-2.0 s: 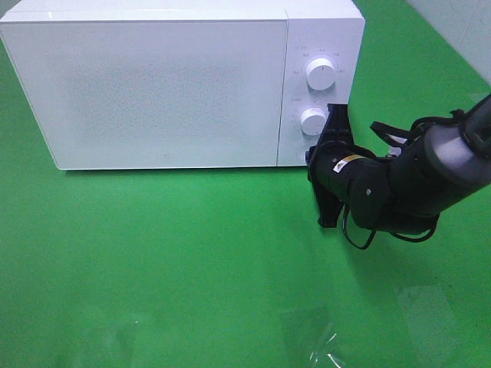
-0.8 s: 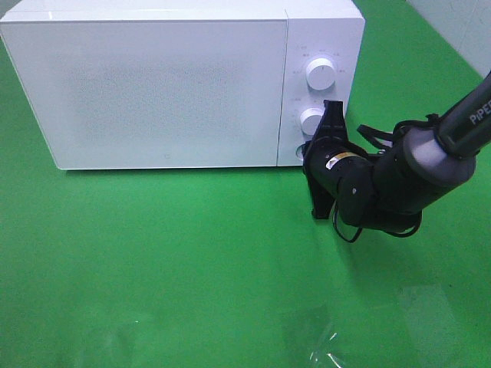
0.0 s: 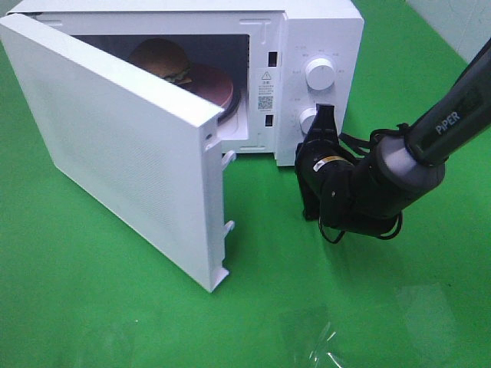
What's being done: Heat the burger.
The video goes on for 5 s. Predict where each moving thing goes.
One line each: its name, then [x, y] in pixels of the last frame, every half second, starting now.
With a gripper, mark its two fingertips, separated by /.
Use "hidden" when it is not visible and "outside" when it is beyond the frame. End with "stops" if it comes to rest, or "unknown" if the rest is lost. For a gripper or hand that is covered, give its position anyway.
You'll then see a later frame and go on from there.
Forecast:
white microwave door: [120, 146] [98, 161] [75, 176] [66, 182] stops
right gripper: [304, 149]/[304, 154] [304, 151]/[304, 156] [305, 153]/[305, 158] [308, 159]/[307, 165] [304, 172]/[316, 185] [308, 193]/[332, 211] [337, 203]/[348, 209] [305, 185]/[313, 193] [268, 167]/[275, 177] [233, 150]/[237, 163] [206, 137]/[208, 155]

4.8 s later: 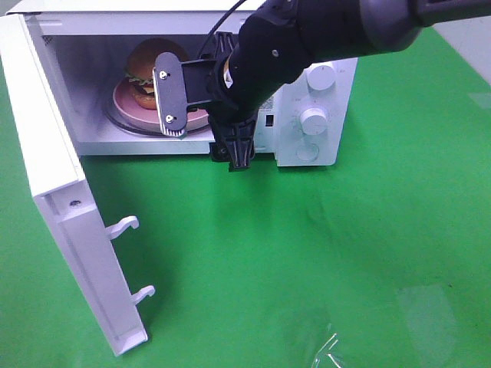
pink plate: [173, 97] [173, 97] [173, 97] [176, 98] [186, 99] [183, 105] [182, 114] [179, 117] [185, 126] [203, 135] [235, 143]
burger: [159, 74] [159, 74] [159, 74] [162, 74] [176, 73] [173, 79] [172, 87] [167, 88] [170, 94] [187, 102] [218, 106]
right gripper: [214, 142]/[216, 157] [193, 129]/[196, 151] [187, 121]/[189, 145] [187, 120]/[189, 139] [187, 123]/[187, 132] [189, 129]/[190, 138] [198, 137]/[199, 146] [207, 139]/[208, 148] [224, 146]/[226, 156] [249, 154]/[251, 163] [290, 161]/[292, 171]

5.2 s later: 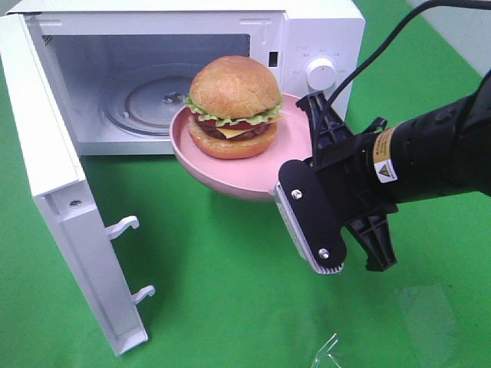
pink plate: [252, 146] [319, 156] [408, 155] [473, 149] [483, 144] [488, 166] hidden hidden hidden [480, 244] [480, 244]
burger: [234, 107] [297, 113] [393, 110] [464, 109] hidden hidden hidden hidden hidden hidden hidden
right gripper: [311, 163]/[312, 173] [391, 175]/[393, 186] [447, 178]/[448, 189] outside outside [488, 202]/[489, 213] [470, 228]/[471, 241] [459, 226]/[469, 239] [449, 223]/[466, 237] [441, 221]/[464, 236] outside

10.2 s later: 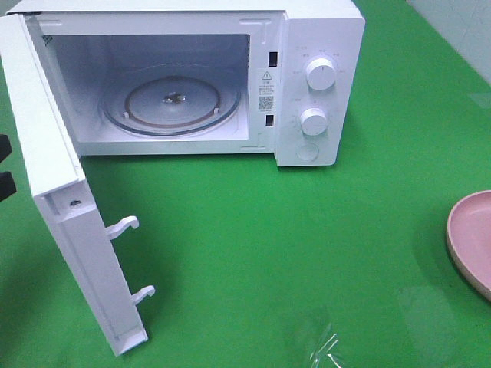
white microwave door: [66, 182] [106, 155] [130, 130] [147, 104] [148, 99] [149, 97] stops
left gripper: [9, 144]/[13, 183] [67, 157]/[68, 199] [117, 149]/[122, 188] [163, 129]/[175, 163] [189, 114]/[207, 141] [208, 99]/[229, 121] [231, 101]/[252, 125] [249, 103]/[269, 126] [243, 101]/[266, 117] [252, 133]/[262, 160] [202, 177]/[234, 207]

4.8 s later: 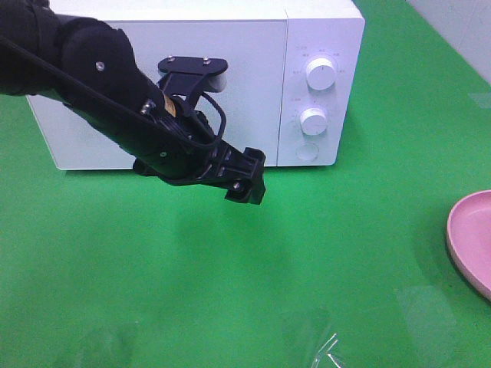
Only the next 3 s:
left gripper: [261, 159]/[259, 196] [114, 204]/[196, 223] outside outside outside outside outside

